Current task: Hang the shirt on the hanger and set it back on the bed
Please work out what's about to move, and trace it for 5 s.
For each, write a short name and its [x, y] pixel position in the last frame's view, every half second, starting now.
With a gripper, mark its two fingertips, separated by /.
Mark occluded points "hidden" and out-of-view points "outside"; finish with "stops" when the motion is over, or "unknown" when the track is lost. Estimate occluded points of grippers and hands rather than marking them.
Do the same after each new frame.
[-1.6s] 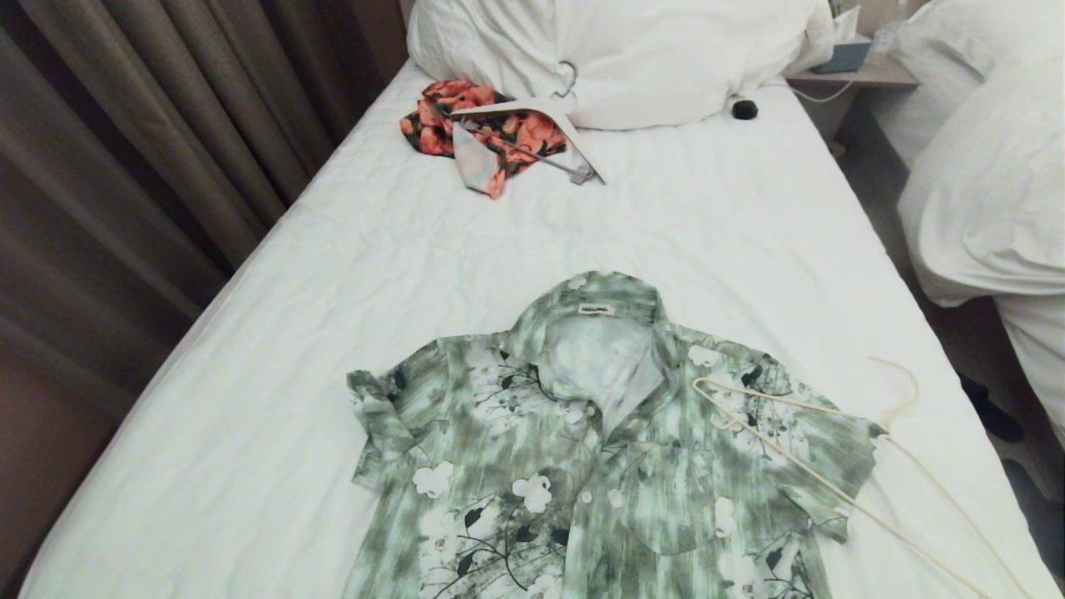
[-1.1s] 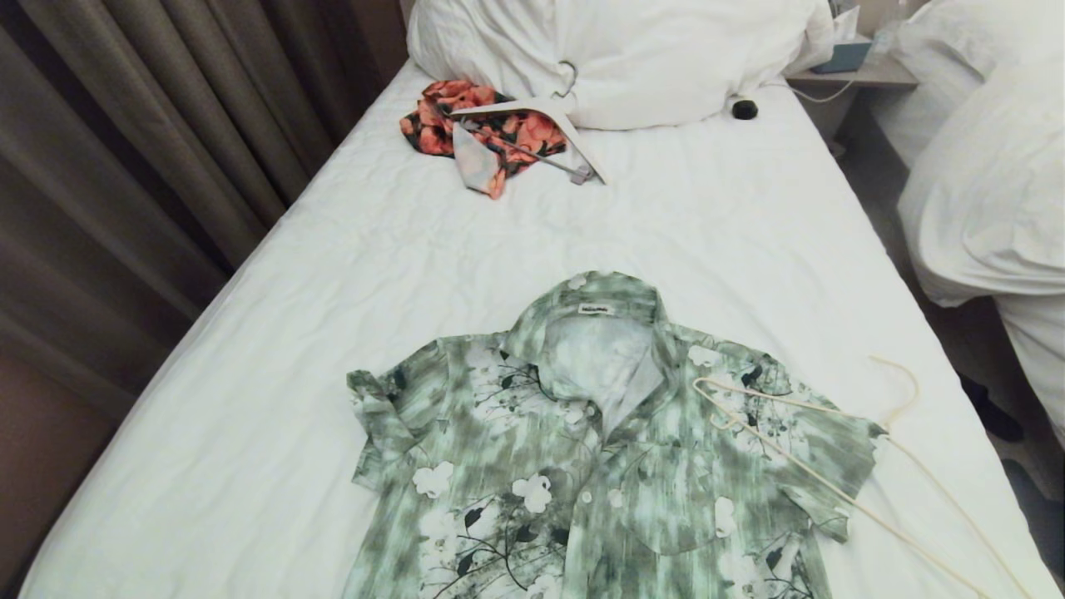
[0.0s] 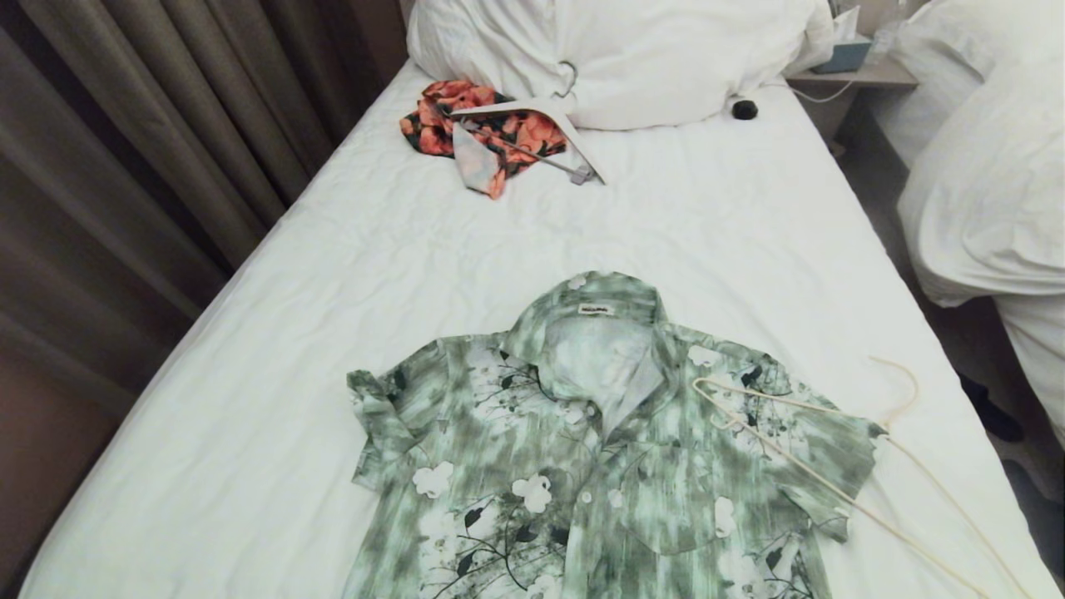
robot's right gripper: outside [994, 439]/[995, 440] [1005, 484]/[1006, 485] [1007, 505]/[1007, 505] [1000, 514]/[1001, 514] [987, 533]/[989, 541] [966, 509]/[959, 520] [923, 508]/[914, 510] [910, 499]/[899, 495] [902, 496]/[890, 490] [900, 493]/[893, 490]

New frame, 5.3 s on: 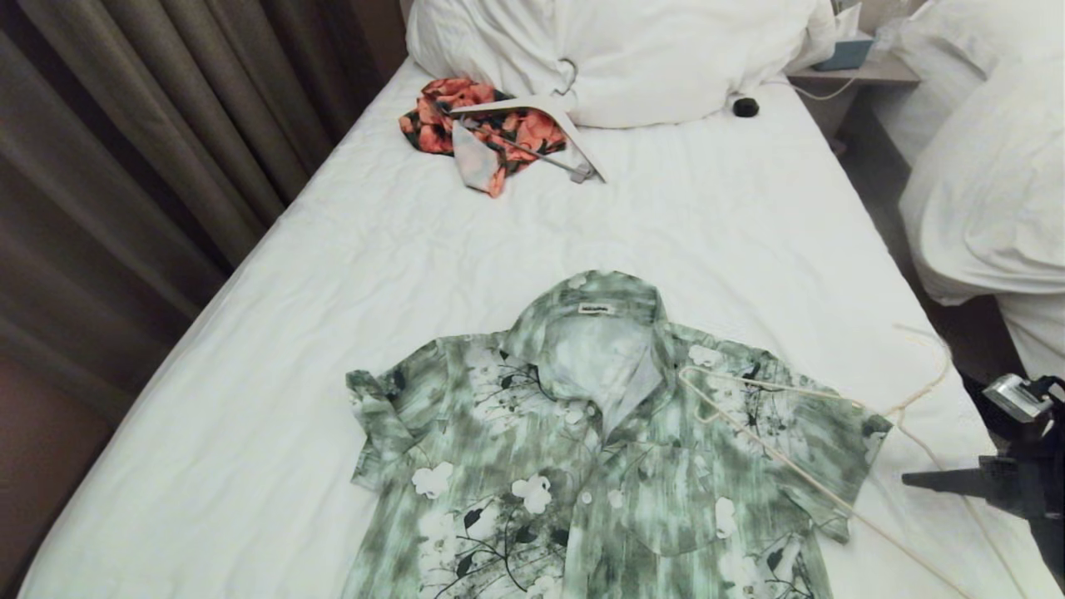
thin cream hanger: [869, 453] [917, 443] [907, 414] [876, 393] [879, 383] [891, 350] [888, 326] [874, 315] [861, 303] stops
robot's left gripper: outside outside outside outside outside outside [240, 552]/[241, 552] [400, 435]/[401, 435] [500, 374]/[519, 377] [504, 371]/[552, 377] [516, 361]/[572, 367]
robot's right gripper: [908, 488]/[907, 488] [957, 476]/[956, 475] [953, 447]/[953, 445] [917, 410]/[916, 407] [928, 425]/[926, 421] [958, 393]/[956, 389] [942, 369]/[941, 366] [909, 348]/[908, 345] [902, 329]/[900, 327] [894, 328]/[893, 326] [887, 333]/[886, 331]

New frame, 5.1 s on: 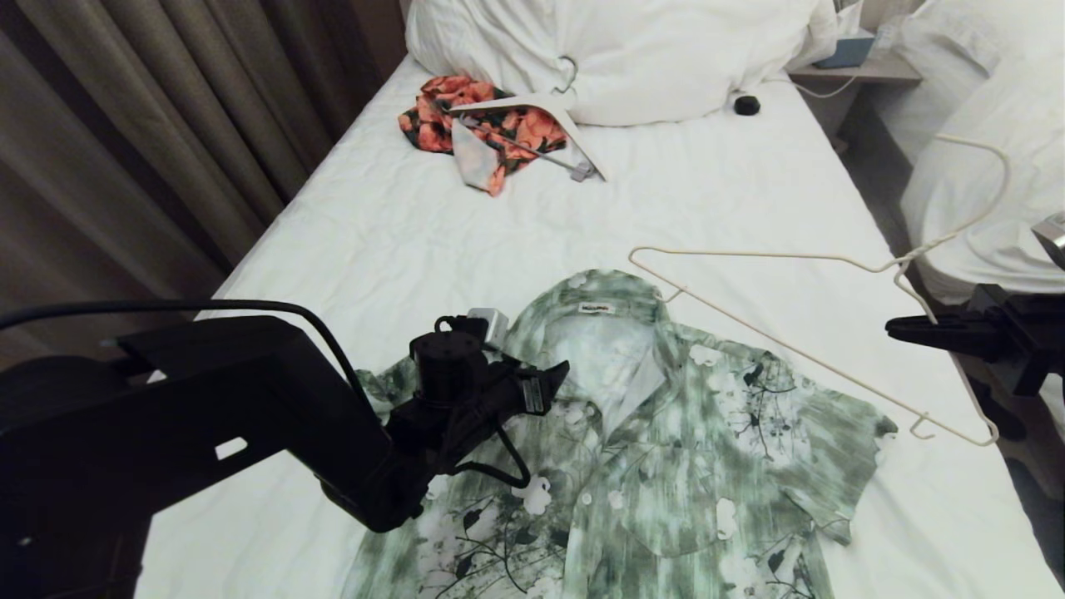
green floral shirt: [606, 459] [606, 459] [606, 454] [609, 443] [624, 437] [639, 443] [655, 450] [669, 458] [673, 462] [680, 467] [686, 471]
thin cream hanger: [852, 306] [846, 312] [829, 328] [777, 345] [740, 346] [740, 350] [744, 354] [748, 359] [730, 371] [742, 377] [751, 378]
robot's left gripper: [521, 362]/[568, 368] [544, 359]/[545, 359] [536, 328]/[537, 328] [535, 277]/[536, 278] [578, 242]/[579, 242] [741, 282]/[744, 282] [838, 332]/[841, 333] [887, 375]/[890, 376] [834, 353]/[901, 385] [791, 390]/[907, 461] [739, 461]/[835, 544]
robot's right gripper: [887, 334]/[886, 331] [881, 338]/[880, 336] [864, 355]/[863, 352] [819, 374]/[818, 372] [779, 377]/[778, 374] [797, 377]/[795, 374] [819, 377]/[817, 374] [795, 383]/[793, 379] [786, 385]/[784, 382] [795, 390]/[793, 386] [796, 389]/[794, 386]

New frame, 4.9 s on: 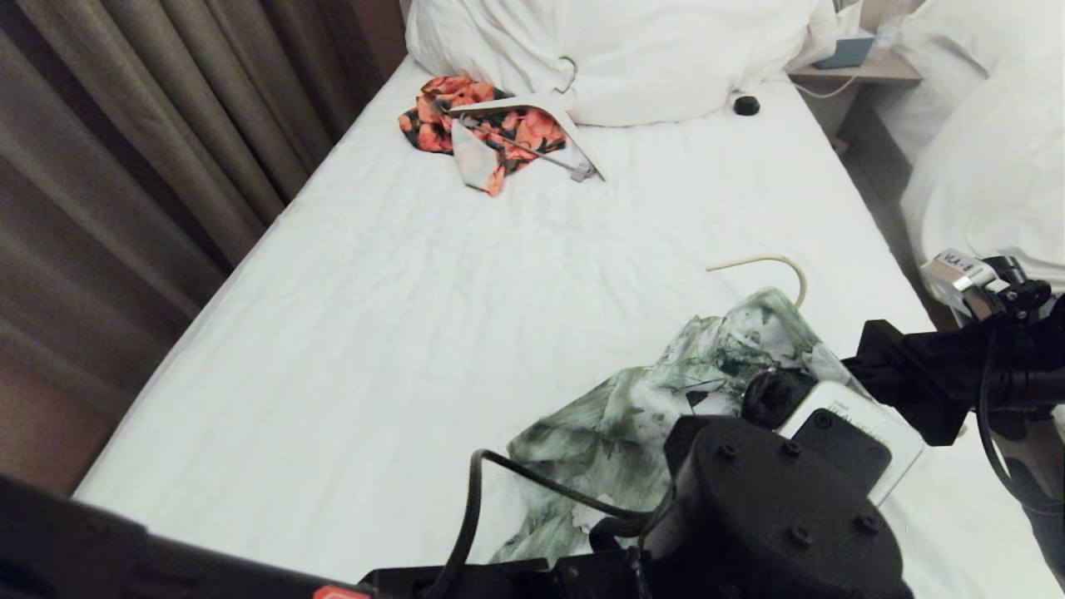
thin cream hanger: [751, 378] [752, 379] [749, 377] [745, 377] [740, 378] [734, 381] [728, 384] [720, 391] [707, 384] [695, 377] [679, 358]
robot's left gripper: [752, 440]/[873, 537] [672, 488]/[678, 493] [615, 406]/[629, 419] [652, 382]/[704, 448] [659, 348]/[719, 421] [675, 350]/[738, 427] [696, 373]/[733, 421] [711, 395]/[715, 400] [704, 396]/[708, 401] [698, 395]/[702, 400] [686, 384]/[691, 389]
robot's right gripper: [796, 389]/[794, 386] [795, 390]/[793, 386] [795, 387]/[793, 384] [789, 386]/[787, 383] [785, 387]/[783, 384] [779, 391]/[777, 387] [777, 388]/[775, 385] [776, 382]/[775, 380] [782, 373]/[781, 372] [831, 347]/[830, 346] [918, 332]/[916, 332]

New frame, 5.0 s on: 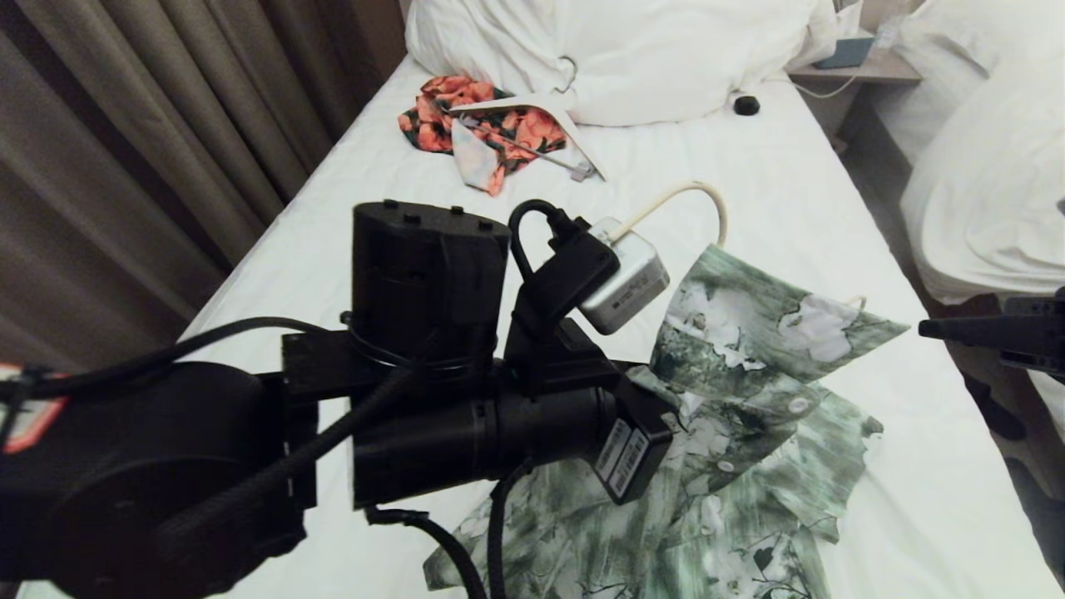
green floral shirt: [679, 454] [661, 417] [649, 383] [639, 357] [629, 336] [629, 324] [632, 315] [637, 306] [637, 299] [631, 299] [619, 303]
thin cream hanger: [679, 358] [655, 314] [646, 283] [625, 257] [609, 234] [617, 219] [630, 206] [644, 184] [647, 168] [639, 170] [624, 180]
robot's left gripper: [686, 384]/[691, 389] [664, 329]/[670, 335] [657, 303]/[664, 309] [641, 275]/[648, 280] [625, 247]/[633, 252] [625, 233]/[633, 237] [644, 187]/[653, 189] [648, 179]/[658, 181] [649, 154]/[658, 155] [646, 176]/[655, 177] [630, 180]/[640, 181]
robot's right gripper: [918, 332]/[916, 332] [979, 376]/[978, 377] [955, 401]/[955, 401] [859, 406]/[859, 406] [839, 402]/[840, 402] [825, 396]/[831, 392] [778, 373]/[785, 371] [713, 325]/[723, 327] [688, 314]/[688, 314] [736, 271]/[736, 271] [776, 227]/[776, 228]

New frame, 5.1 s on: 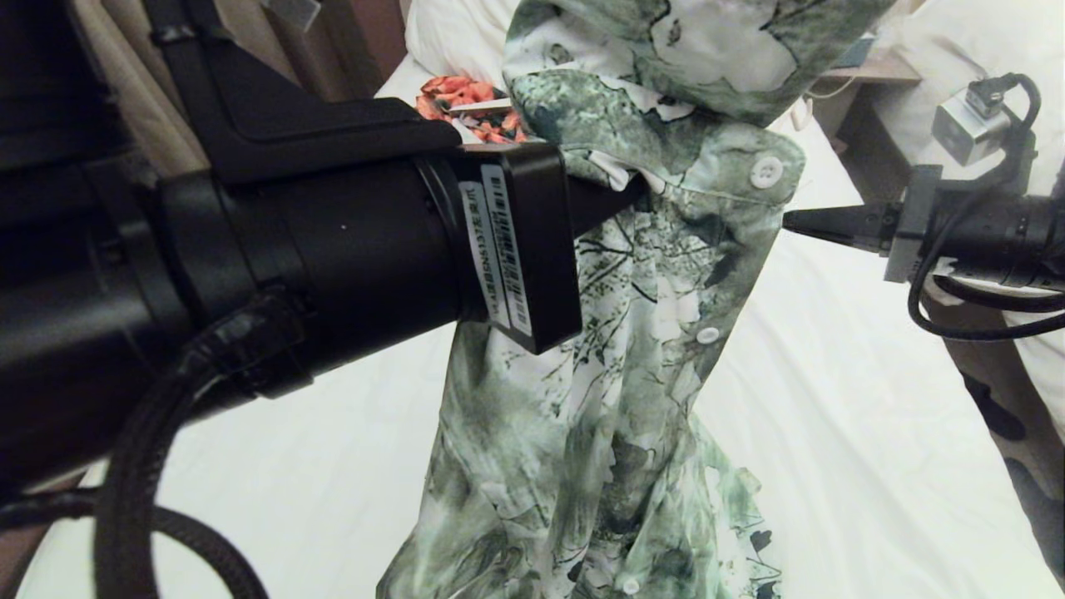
green floral shirt: [614, 304] [642, 296] [662, 296] [669, 296] [669, 293] [669, 290] [656, 294] [618, 304] [604, 321] [610, 368] [616, 411]
thin cream hanger: [619, 186] [668, 141] [707, 133] [731, 130] [741, 101] [748, 89] [714, 134] [628, 158] [591, 183] [577, 249] [557, 316]
robot's left gripper: [629, 183]/[639, 185] [673, 131]/[685, 132] [719, 126]/[732, 127] [735, 124]/[748, 125] [743, 95]/[757, 95] [751, 68]/[766, 68] [736, 111]/[750, 112] [626, 136]/[635, 137] [586, 183]/[594, 184] [588, 292]/[596, 295] [574, 357]/[581, 360]
robot's right gripper: [782, 224]/[782, 225] [743, 258]/[754, 278] [697, 266]/[723, 291] [669, 301]/[701, 313] [641, 313]/[672, 315] [627, 307]/[651, 309] [643, 279]/[644, 280] [694, 253]/[694, 254] [713, 220]/[713, 221] stops

